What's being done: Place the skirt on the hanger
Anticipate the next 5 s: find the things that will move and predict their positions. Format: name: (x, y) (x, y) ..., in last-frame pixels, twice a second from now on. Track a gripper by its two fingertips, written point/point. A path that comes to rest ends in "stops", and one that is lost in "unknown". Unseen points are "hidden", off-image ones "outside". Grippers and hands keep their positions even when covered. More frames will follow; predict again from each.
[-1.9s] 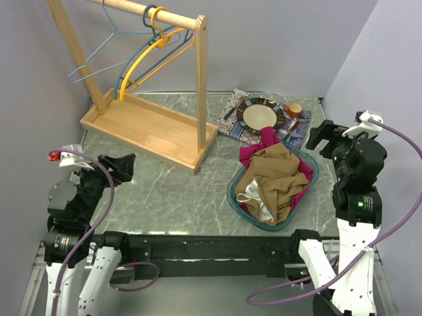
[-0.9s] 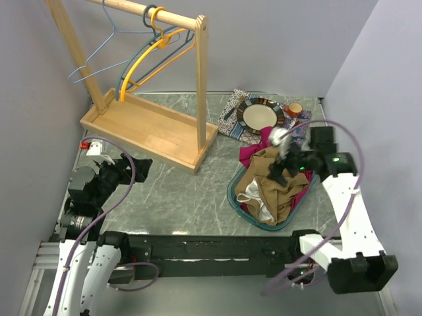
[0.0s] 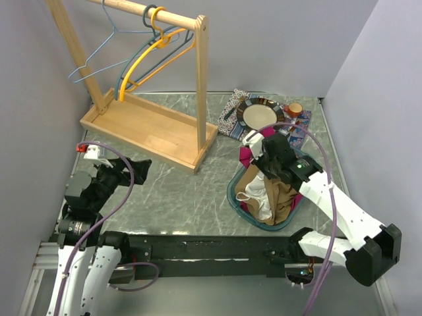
brown skirt with white lining: (268, 184) (263, 179) (259, 173) (255, 165) (252, 157) (214, 172) (190, 198) (190, 206) stops
robot's left gripper: (129, 158)/(149, 160) (157, 167)/(170, 174) (194, 180)/(205, 188) (216, 178)/(228, 185) (208, 153)/(208, 153) (142, 104)/(142, 104) (158, 175)/(158, 175) (167, 194)/(167, 194) (160, 203)/(176, 195) (149, 175)/(168, 174) (130, 108)/(160, 110)
robot's right gripper: (265, 167)/(266, 166) (276, 128)/(276, 128) (273, 136)/(273, 136) (271, 140)/(271, 140) (270, 111)/(270, 111) (254, 81)/(254, 81) (223, 167)/(223, 167) (224, 173)/(224, 172) (223, 179)/(224, 177) (225, 182)/(229, 170) (235, 183)/(237, 167)

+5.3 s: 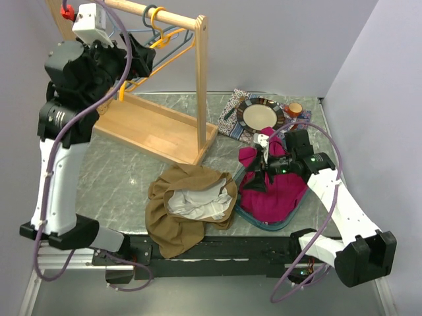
yellow plastic hanger: (156, 54) (156, 54) (156, 54) (157, 54) (158, 55) (159, 48) (155, 66) (149, 121) (152, 156) (163, 164) (173, 171)
robot's left gripper: (125, 51)/(152, 50) (132, 54)/(143, 53) (132, 60)/(143, 59) (136, 67)/(147, 66) (149, 64)/(154, 65) (154, 61)/(155, 61) (148, 78)/(150, 79) (140, 136)/(141, 137) (138, 174)/(140, 175) (156, 184)/(157, 184) (159, 183)/(160, 184)
robot's right gripper: (242, 187)/(245, 171) (242, 188)/(244, 171) (243, 188)/(244, 171) (243, 188)/(245, 171) (244, 188)/(245, 172) (245, 188)/(246, 172) (245, 189)/(246, 172) (247, 193)/(247, 176) (243, 211)/(237, 190) (225, 218)/(218, 203) (221, 203)/(215, 192)

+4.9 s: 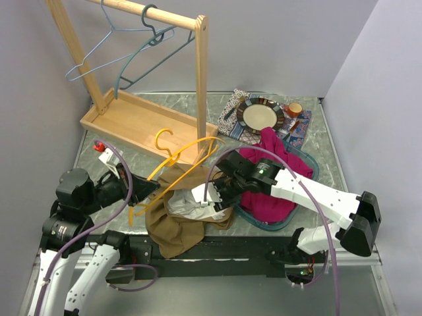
yellow plastic hanger: (173, 171) (173, 172) (172, 172) (172, 175) (172, 178) (175, 180) (178, 182) (181, 182) (183, 179) (192, 175) (202, 174)
robot's left gripper: (159, 183)/(160, 183) (159, 185)/(159, 185) (158, 186)/(159, 186) (158, 186)/(159, 186) (154, 194)/(155, 195) (160, 198)/(160, 198) (163, 197)/(163, 197) (164, 196)/(164, 196) (164, 193)/(165, 193) (173, 189)/(173, 189) (181, 184)/(181, 185)
robot's right gripper: (221, 204)/(215, 192) (220, 201)/(217, 195) (220, 196)/(220, 196) (227, 176)/(227, 176) (226, 165)/(226, 165) (225, 159)/(225, 159) (223, 158)/(223, 158) (220, 163)/(220, 163) (227, 177)/(230, 158) (226, 168)/(223, 141) (215, 175)/(211, 153)

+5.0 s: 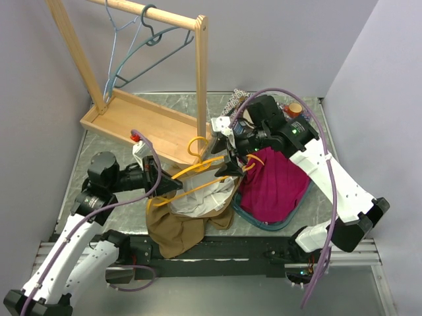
yellow plastic hanger: (203, 174) (213, 177) (225, 176) (230, 175) stops
robot's left gripper: (182, 184)/(182, 185) (187, 187)/(187, 188) (164, 173)/(174, 185) (170, 197)/(175, 201) (174, 197)/(179, 199) (209, 225)/(219, 231) (197, 216)/(206, 214) (184, 216)/(196, 210) (182, 216)/(197, 207) (183, 218)/(194, 214) (187, 216)/(192, 216)
robot's right gripper: (214, 176)/(211, 154) (212, 177)/(211, 176) (231, 174)/(231, 172) (233, 172)/(233, 170) stops

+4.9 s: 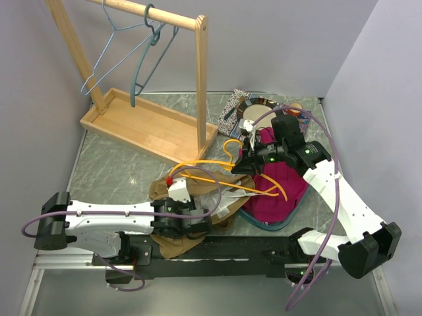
yellow plastic hanger: (229, 174) (229, 174) (229, 174) (229, 174) (229, 174) (231, 173) (232, 174) (228, 180) (226, 183) stops
robot's left gripper: (184, 218)/(193, 217) (188, 215)/(193, 216) (192, 215)/(197, 216) (189, 216)/(195, 218) (190, 218)/(190, 218) (183, 194)/(183, 194) (174, 192)/(174, 192) (170, 184)/(170, 184) (169, 182)/(169, 182) stops
robot's right gripper: (232, 170)/(232, 168) (232, 170)/(232, 168) (232, 170)/(232, 168) (232, 171)/(232, 169) (232, 171)/(233, 169) (234, 170)/(235, 168) (236, 170)/(237, 168) (232, 177)/(233, 175) (230, 179)/(230, 178) stops

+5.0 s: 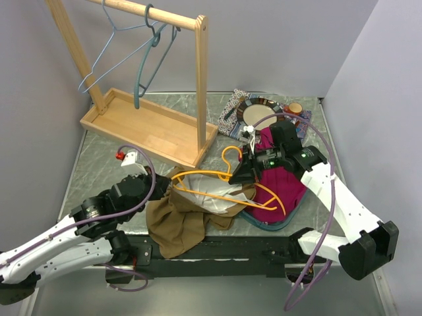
robot's right gripper: (228, 182)/(229, 180) (228, 176)/(228, 174) (230, 175)/(230, 174) (231, 178)/(231, 176) (231, 179)/(231, 178) (232, 181)/(232, 180) (232, 182)/(232, 181) (231, 177)/(231, 176) (228, 175)/(228, 174) (230, 173)/(230, 172) (229, 177)/(230, 176)

